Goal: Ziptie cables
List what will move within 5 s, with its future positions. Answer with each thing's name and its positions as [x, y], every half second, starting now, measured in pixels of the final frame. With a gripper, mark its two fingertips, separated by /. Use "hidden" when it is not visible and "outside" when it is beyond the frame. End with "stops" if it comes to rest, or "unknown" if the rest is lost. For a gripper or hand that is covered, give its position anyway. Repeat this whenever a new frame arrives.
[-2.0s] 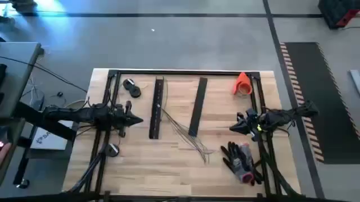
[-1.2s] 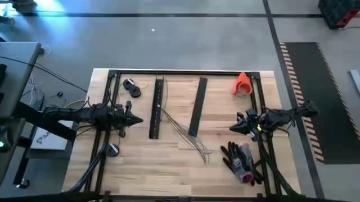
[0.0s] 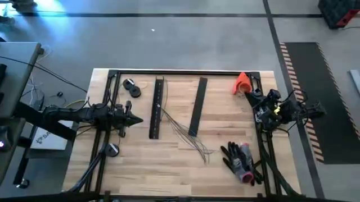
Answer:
multicolored wire bundle: [187, 135] [187, 135] [187, 135] [187, 135] [187, 135] [185, 134] [175, 131] [162, 136] [150, 142] [158, 162] [170, 159]
right gripper: [245, 92]/[244, 93] [205, 101]/[204, 107] [184, 102]/[183, 111] [163, 103]/[162, 114] [163, 104]/[162, 113] [161, 107]/[160, 109] [151, 107]/[151, 109] [146, 120]/[146, 122] [140, 134]/[141, 136] [163, 149]/[164, 151] [195, 148]/[196, 150]

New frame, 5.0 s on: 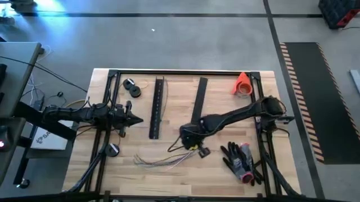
multicolored wire bundle: [170, 159] [178, 155] stops
thin tan zip tie: [166, 100] [166, 100] [166, 100] [166, 100] [165, 100] [163, 100] [162, 101] [161, 104] [161, 117] [165, 138] [168, 159]
right gripper: [195, 148]/[196, 150] [210, 140]/[213, 148] [191, 133]/[194, 143] [168, 118]/[169, 128] [161, 114]/[163, 122] [163, 115]/[164, 120] [163, 117]/[164, 120] [160, 125]/[160, 126] [160, 137]/[161, 139] [170, 148]/[171, 152] [181, 160]/[182, 165]

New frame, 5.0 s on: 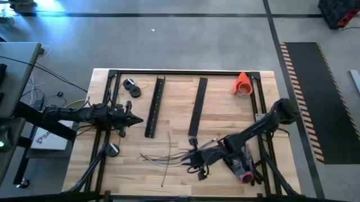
thin tan zip tie: [168, 159] [168, 159] [168, 159] [168, 159] [169, 159] [170, 159] [171, 159] [174, 158] [178, 158] [187, 155] [192, 153]
right gripper: [181, 160]/[182, 165] [165, 155]/[168, 162] [159, 168]/[165, 176] [163, 176]/[168, 182] [166, 179]/[168, 181] [166, 175]/[168, 177] [166, 172]/[168, 173] [171, 169]/[172, 170] [178, 166]/[179, 168] [192, 164]/[193, 166] [209, 169]/[210, 171]

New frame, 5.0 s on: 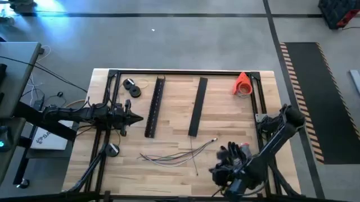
thin tan zip tie: [192, 153] [192, 153] [193, 153] [194, 152] [198, 148] [215, 142] [222, 142] [215, 126] [212, 124] [201, 135] [192, 146]
right gripper: [209, 169]/[210, 171] [200, 170]/[204, 173] [195, 170]/[199, 172] [194, 166]/[195, 168] [194, 149]/[193, 150] [214, 137]/[213, 139] [220, 137]/[219, 139] [217, 123]/[215, 125] [217, 116]/[216, 117] [215, 117]/[214, 119] [210, 123]/[209, 125]

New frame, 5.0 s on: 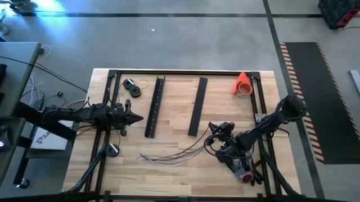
thin tan zip tie: [192, 146] [194, 150] [192, 147] [190, 147] [188, 146] [187, 146] [189, 152] [197, 152] [208, 148] stops
left gripper: [143, 118]/[143, 120] [143, 118]/[143, 120] [143, 118]/[143, 120] [143, 118]/[143, 120] [143, 118]/[143, 120] [143, 118]/[143, 120] [143, 118]/[143, 120] [143, 118]/[143, 120] [143, 118]/[143, 120] [141, 116]/[141, 118] [148, 123]/[147, 125]
right gripper: [210, 123]/[209, 125] [217, 131]/[215, 132] [217, 132]/[216, 134] [211, 125]/[211, 127] [207, 121]/[208, 123] [206, 121]/[207, 123] [207, 122]/[210, 133] [220, 138]/[220, 148] [230, 149]/[229, 153] [233, 153]/[232, 155] [232, 154]/[231, 155]

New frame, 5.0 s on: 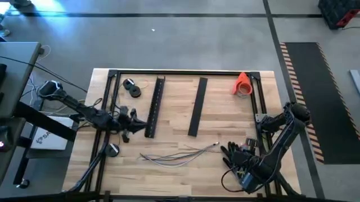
multicolored wire bundle: [179, 157] [179, 157] [179, 157] [179, 157] [179, 157] [178, 157] [180, 155] [186, 151] stops
thin tan zip tie: [208, 151] [208, 151] [215, 153] [215, 153] [215, 153] [215, 153] [215, 156] [213, 163] [213, 166] [216, 168] [219, 171]
left gripper: [148, 123]/[147, 125] [173, 151]/[173, 153] [169, 154]/[165, 168] [162, 154]/[158, 167] [160, 155]/[157, 166] [159, 158]/[158, 164] [162, 158]/[161, 161] [170, 154]/[169, 157] [171, 156]/[171, 158] [171, 157]/[170, 160] [170, 159]/[170, 161]
right gripper: [232, 154]/[231, 155] [233, 154]/[232, 156] [239, 157]/[238, 158] [239, 157]/[238, 158] [239, 157]/[238, 158] [239, 157]/[238, 159] [238, 160]/[237, 162] [233, 168]/[232, 169] [231, 168]/[230, 170] [234, 170]/[233, 172] [236, 172]/[235, 174]

